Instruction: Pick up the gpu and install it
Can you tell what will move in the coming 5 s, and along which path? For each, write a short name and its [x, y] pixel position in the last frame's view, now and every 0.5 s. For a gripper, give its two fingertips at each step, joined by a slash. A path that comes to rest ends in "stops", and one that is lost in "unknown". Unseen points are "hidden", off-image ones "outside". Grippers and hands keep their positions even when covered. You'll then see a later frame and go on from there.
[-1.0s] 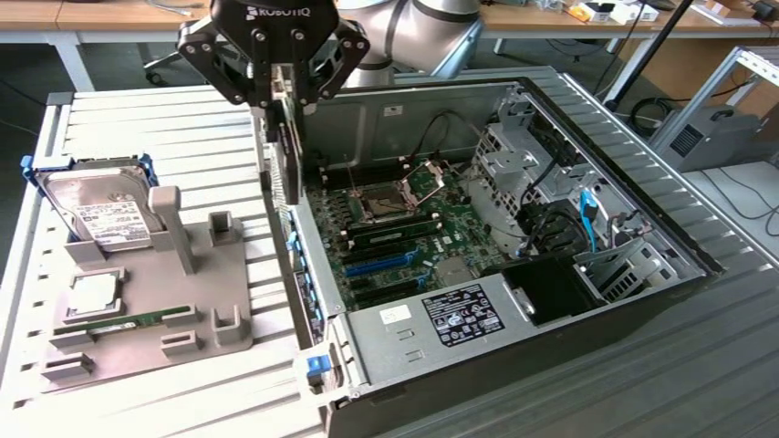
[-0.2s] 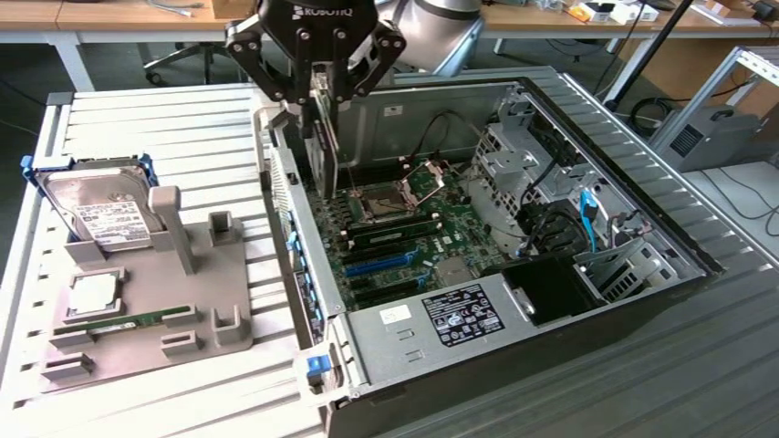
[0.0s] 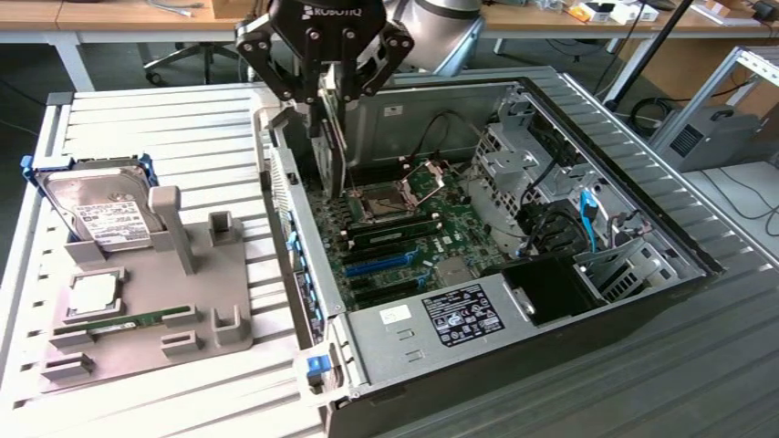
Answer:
graphics card: [332, 130] [356, 129] [376, 128] [396, 126] [415, 125] [432, 123] [449, 120] [465, 118] [482, 116] [492, 114] [502, 112]
gripper: [333, 126]/[314, 127] [354, 123]/[335, 125] [375, 121]/[357, 122] [396, 119]/[378, 120] [419, 116]/[402, 118] [438, 114]/[422, 115] [462, 111]/[447, 113] [479, 109]/[464, 111] [493, 108]/[478, 109] [507, 106]/[493, 108] [520, 105]/[506, 106]

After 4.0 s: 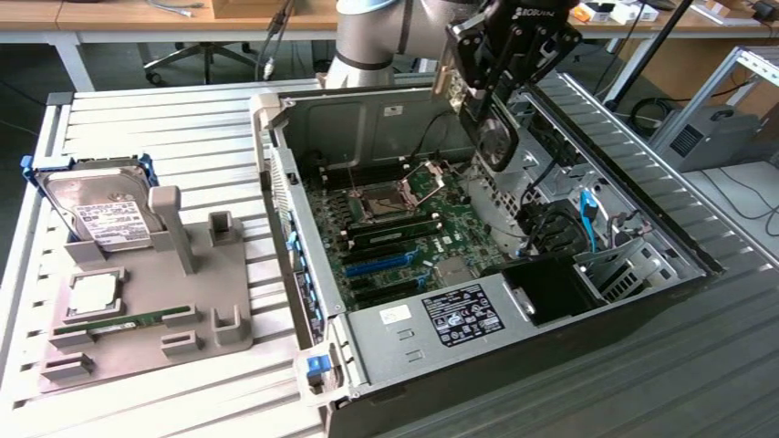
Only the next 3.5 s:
graphics card: [482, 116] [492, 114] [502, 112] [512, 109] [521, 107] stops
gripper: [493, 108]/[478, 109] [507, 106]/[493, 108] [520, 105]/[506, 106] [534, 103]/[520, 105] stops

